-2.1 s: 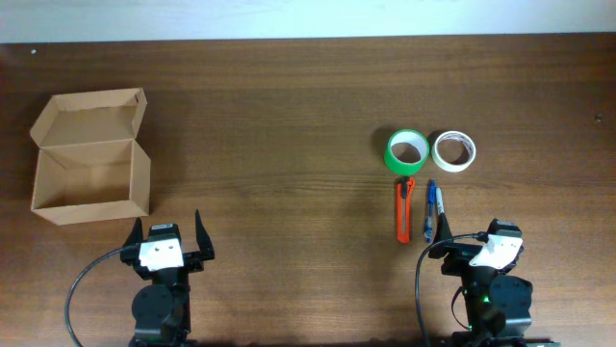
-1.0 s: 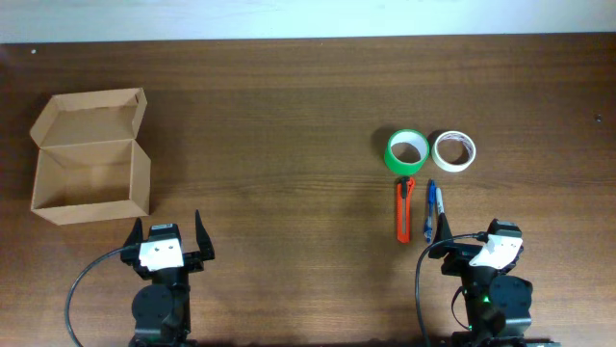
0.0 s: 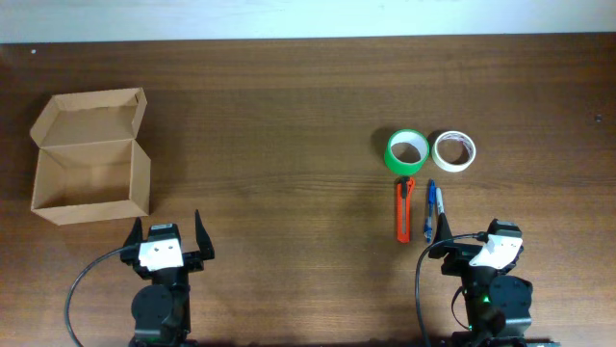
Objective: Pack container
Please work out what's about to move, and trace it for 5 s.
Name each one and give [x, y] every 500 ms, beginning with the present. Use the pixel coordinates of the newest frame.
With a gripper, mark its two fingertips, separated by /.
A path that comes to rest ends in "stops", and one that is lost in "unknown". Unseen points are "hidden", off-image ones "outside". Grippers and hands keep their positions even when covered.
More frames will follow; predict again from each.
open cardboard box: [90, 156] [90, 156] [90, 156] [90, 156] [90, 156] [119, 132] [147, 108] [200, 94] [289, 95] [326, 125] [328, 144]
robot's left gripper: [141, 219]/[195, 211] [140, 205]/[198, 202] [80, 77]/[144, 77] [94, 104]/[153, 103] [106, 158]/[144, 151] [139, 173]/[142, 172] [165, 166]/[165, 166] [253, 97]/[253, 97] [352, 131]/[352, 131] [365, 170]/[365, 170] [369, 181]/[369, 181]
robot's right gripper: [443, 215]/[492, 221] [443, 213]/[491, 219] [514, 127]/[575, 146] [500, 119]/[555, 137] [484, 130]/[534, 149] [485, 129]/[534, 150] [485, 128]/[534, 150] [486, 127]/[535, 149] [521, 133]/[575, 158] [584, 146]/outside [583, 148]/outside

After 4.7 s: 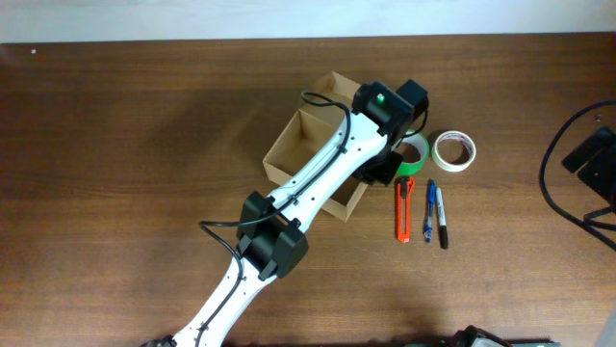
green tape roll: [407, 151] [407, 151] [407, 151] [407, 151] [407, 151] [407, 151] [407, 151] [407, 151] [424, 118] [425, 72] [329, 76]
robot's left gripper: [369, 179]/[369, 179] [368, 176]/[369, 177] [352, 158]/[373, 164] [330, 129]/[366, 143] [190, 36]/[250, 38] [39, 143]/[100, 122] [88, 199]/[137, 179] stops
robot's right gripper: [584, 147]/outside [581, 147]/outside [578, 146]/outside [578, 145]/outside [517, 136]/[573, 160] [433, 141]/[486, 146] [420, 144]/[451, 155] [413, 148]/[440, 160] [424, 160]/[424, 161] [477, 33]/[478, 33] [332, 83]/[332, 83]

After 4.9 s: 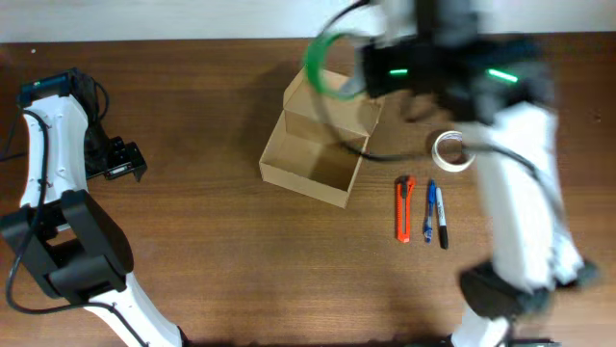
green tape roll: [335, 66] [307, 118] [302, 140] [302, 151] stops
white tape roll: [453, 151] [453, 151] [453, 151] [453, 151] [453, 151] [453, 151] [453, 151] [453, 151] [454, 153] [450, 118] [334, 89]
robot's right gripper: [356, 63]/[357, 63] [320, 118]/[320, 118] [318, 126]/[319, 125] [319, 145]/[320, 144] [316, 148]/[328, 143] [406, 50]/[436, 43] [515, 153]/[545, 170] [465, 155]/[489, 171] [455, 163]/[472, 174] [464, 144]/[464, 144] [354, 49]/[354, 49]

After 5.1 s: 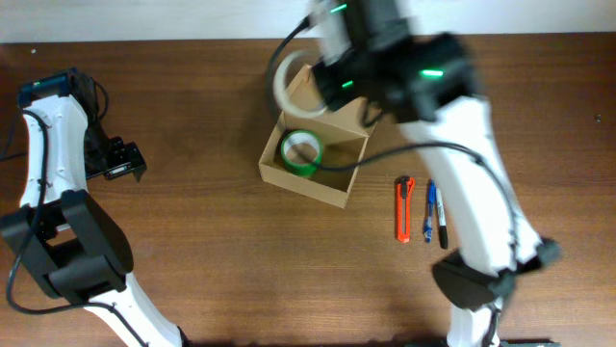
white tape roll: [305, 84] [300, 144] [301, 142] [301, 141] [301, 141] [301, 141] [301, 141] [301, 141] [301, 141] [301, 141] hidden
orange utility knife: [404, 209] [404, 209] hidden hidden [404, 209] [404, 209] [402, 208] [398, 190] [379, 101] [336, 116] [308, 158]
robot's right gripper: [326, 70]/[327, 70] [316, 132]/[316, 132] [313, 138]/[313, 138] [315, 139]/[330, 130] [505, 50]/[546, 46] [424, 202]/[451, 206] [388, 214]/[411, 216] [397, 209]/[404, 210] [410, 63]/[417, 62] [321, 137]/[325, 132] [309, 160]/[312, 156]

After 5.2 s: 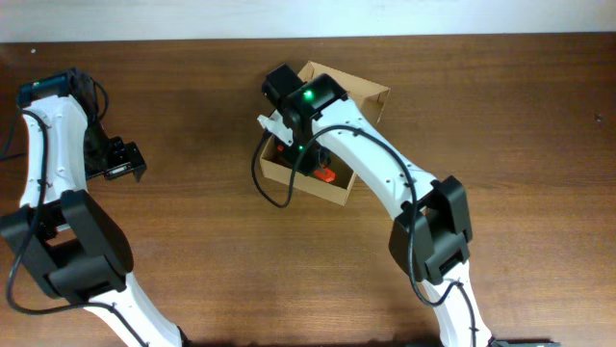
orange utility knife: [305, 164] [302, 172] [304, 180] stops
blue pen: hidden hidden hidden [429, 210] [429, 210] [429, 210] [429, 210] [430, 211] [432, 212] [397, 196] [352, 175]
black and white marker: hidden hidden hidden [442, 218] [442, 218] [442, 218] [442, 218] [447, 218] [455, 218] hidden hidden
robot's right gripper: [305, 164]/[308, 160] [303, 177]/[308, 170] [304, 182]/[311, 172] [367, 96]/[385, 84] [431, 194]/[450, 194] [416, 216]/[435, 219] [414, 219]/[432, 222] [420, 215]/[438, 218] [427, 219]/[438, 221] [431, 198]/[431, 198] [406, 66]/[407, 65]

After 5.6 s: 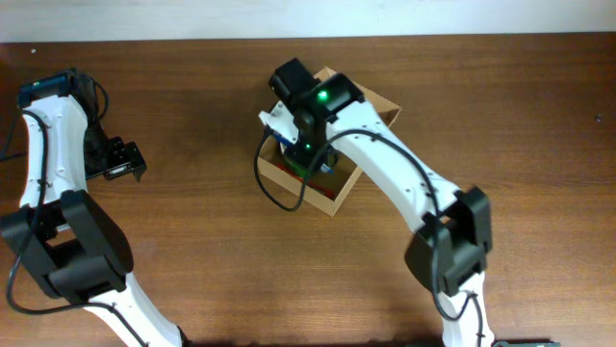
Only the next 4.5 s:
blue pen: [298, 150] [299, 163] hidden hidden [294, 185] stops
robot's right gripper: [308, 157]/[308, 157] [305, 167]/[305, 166] [300, 186]/[306, 177] [308, 154]/[320, 138] [489, 137]/[522, 134] [456, 204]/[481, 204] [452, 216]/[473, 215] [447, 220]/[468, 219] [454, 220]/[465, 219] [455, 223]/[459, 223]

